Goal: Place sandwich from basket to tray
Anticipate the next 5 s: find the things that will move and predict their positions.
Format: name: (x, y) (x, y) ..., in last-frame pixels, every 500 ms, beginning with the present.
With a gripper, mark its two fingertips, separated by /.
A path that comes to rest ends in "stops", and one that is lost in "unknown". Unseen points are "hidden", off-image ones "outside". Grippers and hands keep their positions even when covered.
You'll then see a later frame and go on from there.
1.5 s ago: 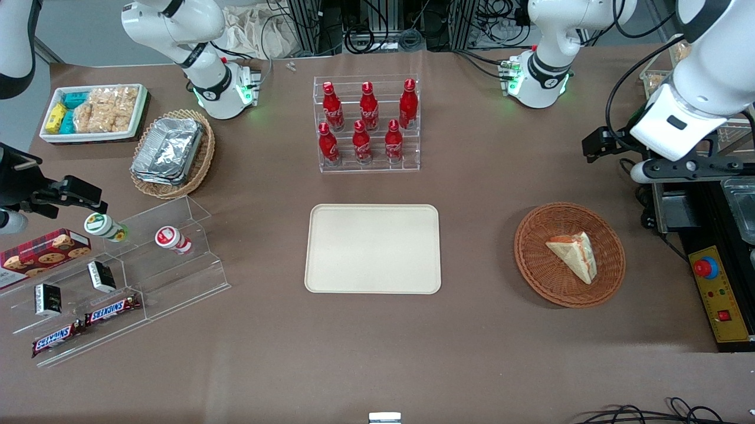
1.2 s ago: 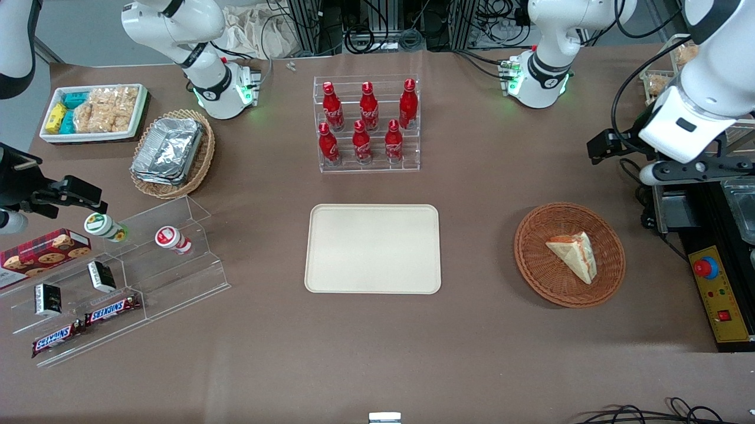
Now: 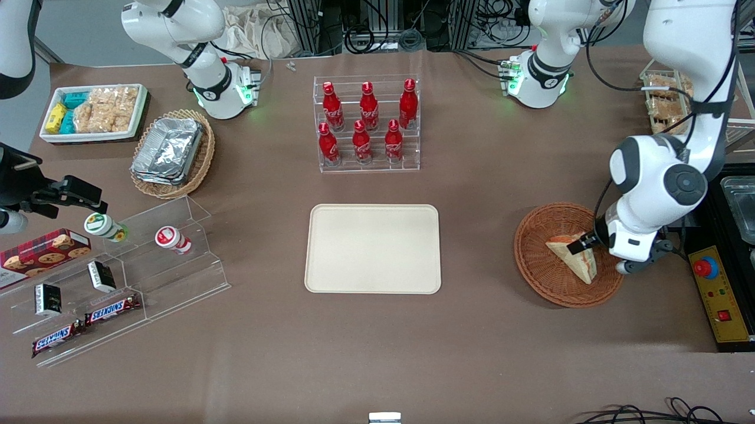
triangular sandwich: (574, 254) (577, 257) (539, 243) (477, 231) (442, 242) (432, 250) (425, 249) stops
gripper: (576, 252)/(602, 236) (571, 255)/(586, 246) (557, 236)/(568, 232) (466, 217)/(473, 217) (436, 225)/(443, 225) (423, 239)/(430, 239) (418, 242)/(430, 243) (423, 255)/(458, 252) (484, 221)/(525, 215) (575, 187)/(621, 182) (605, 161)/(653, 157)

